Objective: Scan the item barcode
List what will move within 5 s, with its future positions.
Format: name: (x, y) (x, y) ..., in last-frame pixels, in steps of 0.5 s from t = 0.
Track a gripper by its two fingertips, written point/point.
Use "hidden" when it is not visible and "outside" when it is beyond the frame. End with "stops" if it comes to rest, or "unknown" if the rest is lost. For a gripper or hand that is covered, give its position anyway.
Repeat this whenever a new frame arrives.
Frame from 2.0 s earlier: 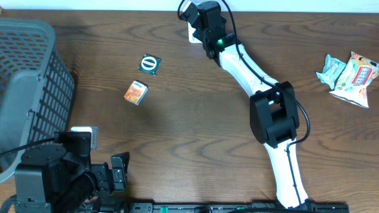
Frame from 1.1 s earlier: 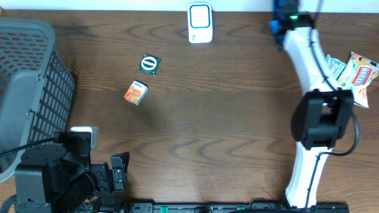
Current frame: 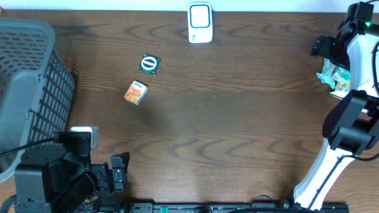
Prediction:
small orange tissue pack: (136, 92) (136, 92) (136, 92) (136, 92) (136, 92) (136, 92) (135, 92) (135, 93) (135, 93) (135, 95) (152, 95)
right gripper: (313, 53)/(332, 62) (240, 52)/(250, 49) (175, 67)/(180, 57) (143, 87)/(145, 75) (137, 93)/(139, 83) (134, 94)/(137, 86) (135, 94)/(137, 87) (137, 94)/(138, 88) (137, 94)/(138, 89) (135, 96)/(137, 91) (155, 95)/(157, 91)

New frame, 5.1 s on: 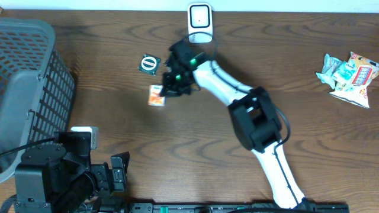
small orange tissue pack: (157, 95) (182, 80) (205, 71) (224, 68) (225, 67) (222, 66) (227, 63) (233, 60) (223, 64) (216, 67) (216, 67)
right gripper: (160, 95)/(162, 91) (185, 80)/(187, 77) (208, 71)/(210, 69) (227, 69)/(229, 67) (228, 68)/(230, 66) (225, 66)/(226, 65) (229, 64)/(230, 63) (236, 62)/(237, 60) (226, 65)/(227, 64) (219, 67)/(220, 66) (219, 67)/(220, 66)

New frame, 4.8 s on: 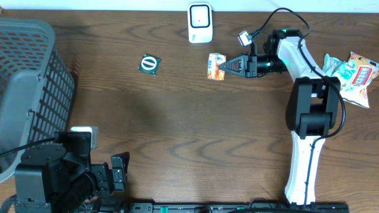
small orange tissue pack: (216, 67) (216, 67) (216, 67) (216, 67) (215, 69) (208, 71) (207, 70) (204, 69) (216, 56) (210, 25) hidden
right gripper: (219, 67)/(220, 66) (219, 68)/(220, 66) (219, 68)/(220, 67) (219, 68)/(220, 67) (217, 69)/(219, 68) (211, 72)/(212, 70) (210, 71)/(212, 70) (207, 69)/(208, 67) (219, 56)/(220, 51) (205, 27)/(208, 20) (196, 24)/(201, 18)

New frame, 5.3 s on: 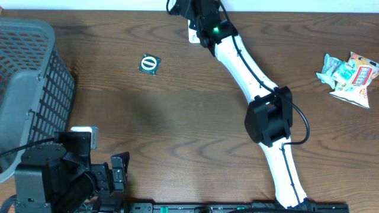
small orange tissue pack: hidden hidden hidden hidden hidden (349, 72) (348, 78) (348, 85) stops
right gripper: (194, 24)/(200, 18) (201, 26)/(207, 20) (203, 26)/(208, 20) (219, 30)/(224, 25) (288, 48)/(294, 45) (341, 62)/(350, 62) (330, 58)/(345, 67) (319, 54)/(340, 71) (256, 52)/(278, 63) (194, 50)/(217, 55) (131, 49)/(155, 47)

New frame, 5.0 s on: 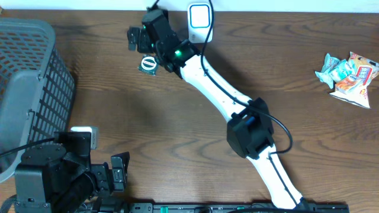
right gripper: (131, 49)/(155, 47) (136, 62)/(162, 56) (140, 69)/(164, 59) (144, 75)/(165, 62) (149, 82)/(167, 68) (152, 81)/(169, 67) (142, 66)/(163, 53) (131, 62)/(157, 52) (132, 76)/(156, 63) (142, 78)/(163, 63) (141, 72)/(164, 57)

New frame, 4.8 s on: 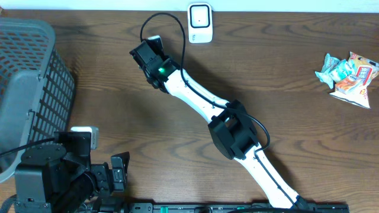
dark green square box with white round label: hidden hidden hidden hidden (188, 100) (188, 100) (188, 101) (193, 98) (202, 95) stops
right gripper: (148, 77)/(167, 62) (131, 65)/(159, 50) (140, 71)/(165, 56) (144, 77)/(165, 62) (163, 96)/(182, 82) (168, 106)/(188, 93) (163, 110)/(184, 97) (174, 110)/(194, 100) (192, 102)/(211, 96) (187, 91)/(213, 85) (188, 87)/(210, 79)

